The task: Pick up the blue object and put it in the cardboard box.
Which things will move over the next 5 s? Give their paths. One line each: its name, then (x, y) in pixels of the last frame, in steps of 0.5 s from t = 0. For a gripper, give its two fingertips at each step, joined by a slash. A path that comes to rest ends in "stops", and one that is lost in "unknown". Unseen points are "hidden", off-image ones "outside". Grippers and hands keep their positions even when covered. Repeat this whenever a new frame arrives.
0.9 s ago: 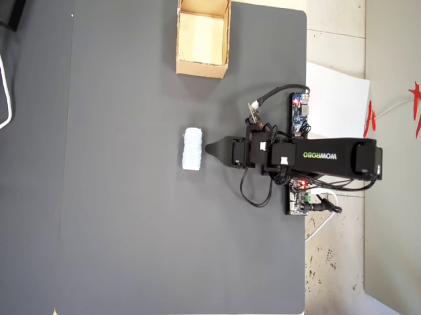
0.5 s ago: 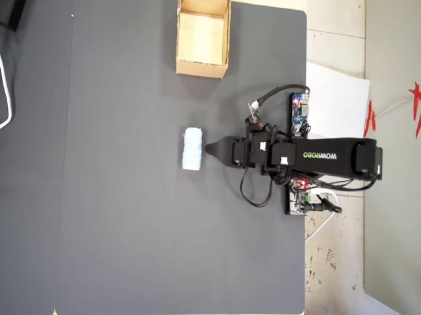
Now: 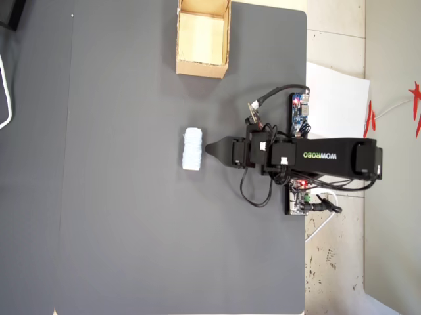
light blue spool of twine: (192, 149) (192, 149) (192, 149) (192, 149) (193, 149) (186, 143) (188, 99) (194, 64) (201, 35) (203, 32) (204, 37)
gripper: (210, 150)/(219, 152) (210, 151)/(219, 152) (205, 159)/(217, 159) (189, 155)/(204, 155) (189, 153)/(201, 154) (180, 151)/(188, 152) (176, 107)/(181, 112) (191, 34)/(192, 46) (203, 19)/(204, 39) (192, 35)/(195, 54) (189, 107)/(195, 116)

